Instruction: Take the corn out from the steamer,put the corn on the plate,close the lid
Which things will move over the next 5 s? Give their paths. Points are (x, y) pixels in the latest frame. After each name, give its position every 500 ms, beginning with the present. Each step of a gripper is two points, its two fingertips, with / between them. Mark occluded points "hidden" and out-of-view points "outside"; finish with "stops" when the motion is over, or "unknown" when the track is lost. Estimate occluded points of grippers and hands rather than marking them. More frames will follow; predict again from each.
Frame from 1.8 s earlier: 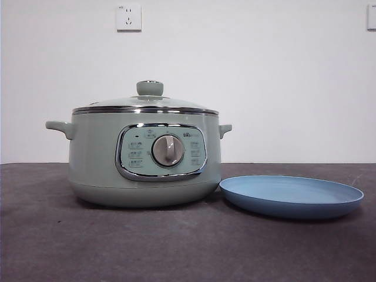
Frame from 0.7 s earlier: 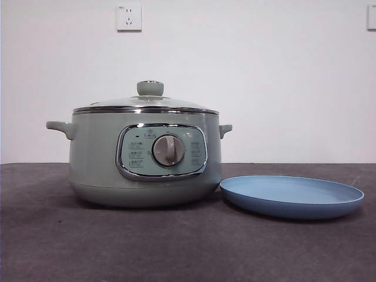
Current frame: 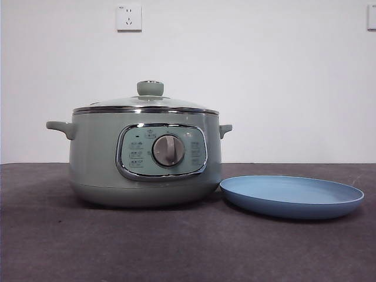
glass steamer lid with knob: (146, 102) (146, 102) (146, 102) (146, 102) (146, 102) (146, 102) (146, 102) (145, 99) (137, 58) (104, 13) hidden
left gripper: outside outside (74, 2)/(106, 0) (106, 41)/(141, 32) (134, 81)/(171, 70) (135, 99)/(174, 96) (143, 96)/(167, 95) (141, 92)/(166, 92) (133, 45)/(159, 45) outside outside
right gripper: outside (358, 3)/(362, 7) (358, 3)/(362, 7) (358, 3)/(362, 7) (358, 3)/(362, 7) (358, 3)/(362, 7) (358, 3)/(362, 7) (358, 3)/(362, 7) (358, 5)/(362, 9) (332, 2)/(345, 16) (258, 0)/(291, 34)

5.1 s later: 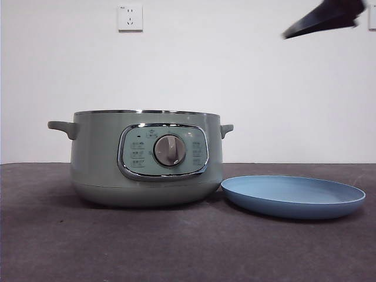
yellow corn cob: hidden hidden hidden hidden hidden hidden (213, 14) (291, 65) (292, 137) (292, 189) (291, 189)
right gripper: (247, 0)/(283, 37) (170, 10)/(214, 52) (121, 57)/(170, 83) (119, 105)/(167, 123) (116, 142)/(164, 155) (119, 143)/(164, 154) (195, 17)/(224, 9) (269, 71)/(301, 59) (270, 140)/(300, 133) (266, 173)/(302, 176) (279, 87)/(336, 107)

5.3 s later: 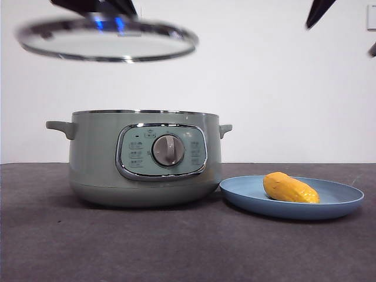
glass steamer lid with knob: (107, 36) (145, 79) (144, 97) (145, 102) stops
left gripper: (106, 19)/(136, 16) (140, 66)/(165, 65) (141, 89)/(166, 89) (142, 95)/(167, 95) (139, 97)/(169, 97) (120, 56)/(154, 48) outside outside outside outside outside
right gripper: (308, 28)/(370, 55) (344, 8)/(375, 26) (344, 8)/(375, 26) (342, 8)/(375, 26) (342, 8)/(375, 26) (343, 9)/(375, 26) outside (369, 21)/(375, 38) outside outside outside

